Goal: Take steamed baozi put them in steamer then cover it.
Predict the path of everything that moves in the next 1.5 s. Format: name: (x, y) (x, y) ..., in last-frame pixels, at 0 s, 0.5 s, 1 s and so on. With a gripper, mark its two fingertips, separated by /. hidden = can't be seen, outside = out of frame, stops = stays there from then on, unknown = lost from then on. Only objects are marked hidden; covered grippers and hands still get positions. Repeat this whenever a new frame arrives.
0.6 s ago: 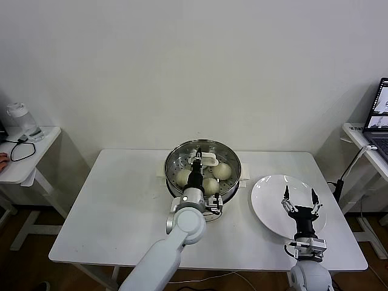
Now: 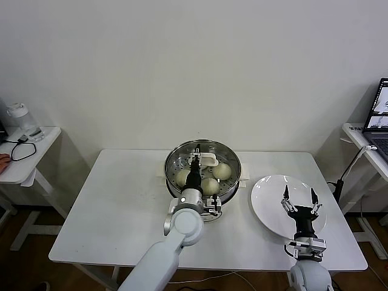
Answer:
robot's left gripper: (199, 145)/(199, 153) (196, 145)/(199, 162) (163, 146)/(183, 163) (125, 162)/(152, 171)
robot's right gripper: (314, 190)/(288, 186) (315, 189)/(289, 186) (313, 191)/(288, 187) (305, 196)/(281, 192)

